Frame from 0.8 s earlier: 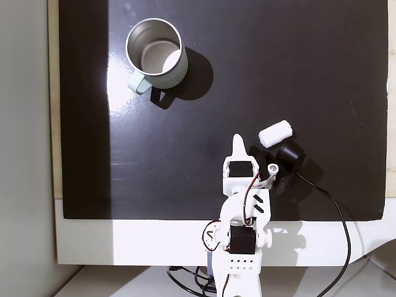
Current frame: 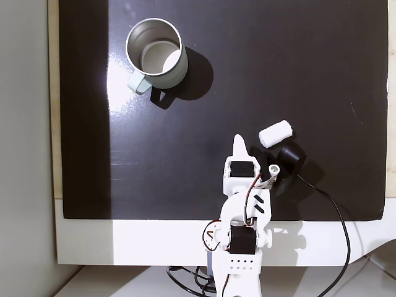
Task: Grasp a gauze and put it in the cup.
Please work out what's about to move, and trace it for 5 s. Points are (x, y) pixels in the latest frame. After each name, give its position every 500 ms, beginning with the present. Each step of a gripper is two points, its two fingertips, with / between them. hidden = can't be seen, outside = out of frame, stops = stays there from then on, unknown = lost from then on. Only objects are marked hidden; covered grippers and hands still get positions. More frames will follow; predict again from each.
white gauze roll: (275, 134) (275, 134) (275, 134) (275, 134) (275, 134) (275, 134) (278, 139) (280, 147) hidden hidden hidden
gripper: (240, 136)/(240, 136) (245, 136)/(245, 136) (267, 151)/(265, 139) (270, 159)/(257, 130) (280, 162)/(267, 134) (280, 154)/(269, 128) (278, 152)/(272, 137) (280, 150)/(278, 145) (281, 134)/(280, 128) (239, 84)/(239, 78) (170, 47)/(169, 40)

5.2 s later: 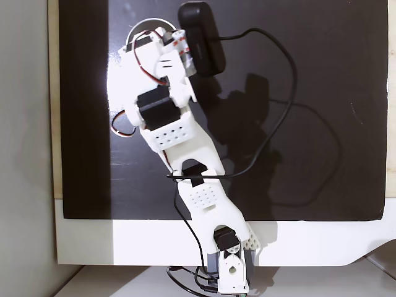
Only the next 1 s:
gripper: (147, 49)/(145, 43) (149, 52)/(146, 47) (153, 54)/(143, 27)

